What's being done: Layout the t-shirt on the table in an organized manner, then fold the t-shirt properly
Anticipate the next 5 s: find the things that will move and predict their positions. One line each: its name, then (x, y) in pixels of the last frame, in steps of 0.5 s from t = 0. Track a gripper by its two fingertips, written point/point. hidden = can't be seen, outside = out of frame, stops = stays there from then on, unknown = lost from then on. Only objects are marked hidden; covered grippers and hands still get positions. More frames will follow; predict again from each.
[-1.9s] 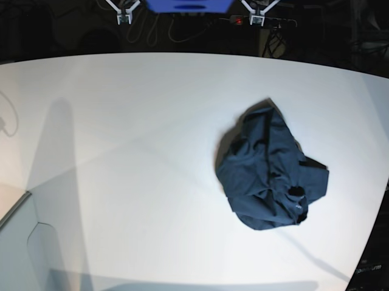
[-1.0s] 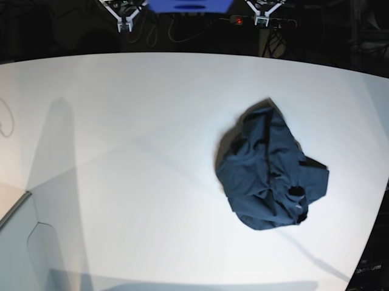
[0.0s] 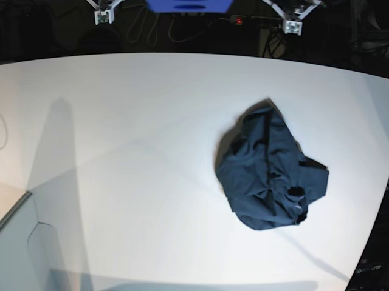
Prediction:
dark blue t-shirt: (270, 173) (270, 173) (270, 173) (270, 173) (270, 173) (271, 177) (257, 184) (235, 184) (185, 156) stops
robot's left gripper: (281, 13)/(281, 13) (304, 65)/(300, 64) (308, 99)/(293, 101) (312, 149)/(292, 153) (297, 187)/(279, 192) (284, 192)/(281, 192) (217, 251)/(213, 251) (166, 222)/(163, 221) (146, 189)/(113, 171) (294, 148)/(262, 146) (301, 126)/(276, 132)
robot's right gripper: (118, 7)/(117, 7) (119, 69)/(118, 69) (179, 119)/(178, 119) (187, 112)/(186, 113) (180, 95)/(179, 96) (179, 92)/(178, 93) (160, 98)/(159, 98) (91, 104)/(90, 104) (57, 105)/(47, 102) (93, 112)/(76, 110) (138, 109)/(119, 111)

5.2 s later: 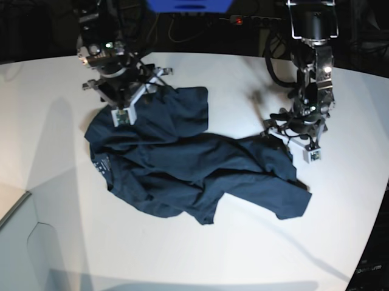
dark blue t-shirt: (185, 158) (183, 160) (182, 161) (192, 156) (209, 147) (209, 146) (209, 146) (209, 146) (213, 147) (219, 149) (216, 156)
robot's left gripper: (300, 135)/(275, 143) (292, 158)/(267, 166) (263, 167)/(249, 169) (305, 148)/(304, 149) (345, 123)/(341, 125) (355, 137)/(340, 141) (363, 87)/(340, 99) (346, 106)/(323, 117) (338, 133)/(337, 134) (361, 137)/(360, 138) (359, 159)/(353, 159)
robot's right gripper: (148, 101)/(130, 103) (172, 93)/(155, 98) (173, 108)/(155, 112) (195, 95)/(175, 102) (201, 95)/(182, 102) (215, 72)/(197, 82) (217, 75)/(199, 85) (216, 75)/(199, 85) (216, 80)/(198, 89) (197, 86)/(197, 86) (150, 142)/(149, 142)

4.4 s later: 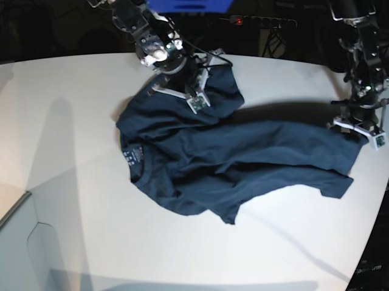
dark blue t-shirt: (219, 147) (217, 155) (214, 162) stops
robot's left gripper: (354, 133)/(354, 133) (364, 149)/(361, 149) (346, 202)/(333, 200) (337, 137)/(324, 135) (337, 121)/(326, 120) (332, 128)/(321, 128) (327, 138)/(327, 138) (340, 131)/(333, 130) (339, 125)/(316, 124) (328, 135)/(307, 133) (316, 132)/(316, 132)
robot's right gripper: (203, 86)/(199, 88) (162, 133)/(161, 134) (137, 152)/(136, 152) (139, 151)/(138, 151) (143, 149)/(142, 149) (143, 146)/(142, 146) stops

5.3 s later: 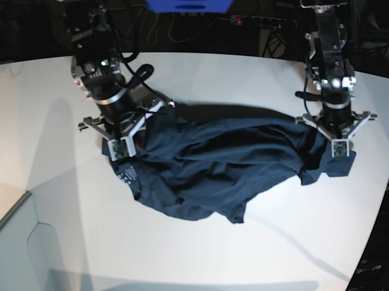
dark blue t-shirt: (217, 162) (217, 162) (217, 161) (216, 161) (216, 161) (216, 161) (216, 161) (210, 163) (212, 167) (213, 178) (183, 202)
robot's left gripper: (336, 145)/(336, 145) (340, 124)/(319, 124) (336, 131)/(312, 131) (315, 131)/(314, 131) (329, 137)/(328, 137) (330, 132)/(312, 132) (318, 132)/(317, 132) (331, 146)/(331, 146) (357, 169)/(357, 169) (386, 217)/(386, 217) outside
robot's right gripper: (142, 147)/(141, 147) (142, 145)/(141, 145) (142, 141)/(141, 141) (141, 137)/(140, 137) (142, 137)/(141, 137) (142, 137)/(141, 137) (141, 136)/(140, 136) (113, 142)/(112, 142) (108, 144)/(107, 144) (72, 168)/(71, 168) (34, 266)/(33, 266)

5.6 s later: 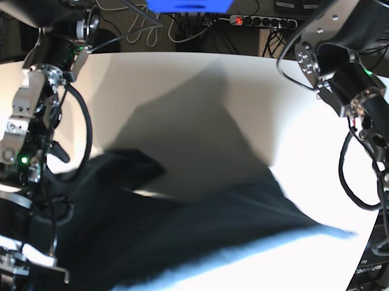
dark blue t-shirt: (146, 229) (86, 205) (76, 190) (84, 182) (90, 178) (93, 177) (87, 170) (86, 169) (86, 169) (120, 170) (162, 163)
robot's left gripper: outside (385, 262)/(385, 262) (263, 214)/(239, 212) (182, 211)/(163, 202) (181, 200)/(164, 190) (211, 203)/(192, 195) (289, 181)/(269, 179) (315, 178)/(294, 179) (315, 168)/(294, 169) (320, 168)/(299, 169) (323, 156)/(301, 157)
robot's right gripper: outside outside (0, 250)/outside (0, 186)/outside (6, 157)/(5, 157) (21, 138)/(12, 133) (38, 188)/(14, 177) (165, 196)/(147, 200) (146, 189)/(129, 191) (166, 179)/(164, 179) (225, 156)/(223, 157)

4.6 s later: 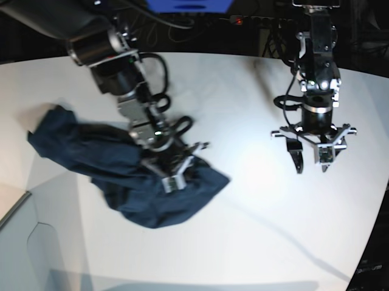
dark blue t-shirt: (129, 170) (170, 161) (172, 160) (173, 159) (173, 159) (173, 159) (173, 159) (170, 159) (172, 158) (176, 161) (185, 167)
robot's left gripper: (321, 168)/(300, 169) (323, 152)/(301, 153) (286, 141)/(265, 140) (254, 132)/(234, 131) (263, 147)/(244, 147) (256, 141)/(237, 142) (245, 144)/(242, 144) (257, 166)/(256, 166) (266, 159)/(265, 159) (269, 161)/(269, 161) (306, 201)/(305, 201)
robot's right gripper: (188, 173)/(186, 173) (231, 151)/(228, 153) (239, 177)/(219, 188) (165, 189)/(143, 196) (121, 182)/(99, 185) (116, 181)/(94, 183) (117, 180)/(95, 182) (79, 165)/(59, 164) (84, 129)/(62, 127) (90, 134)/(81, 134) (55, 168)/(53, 168)

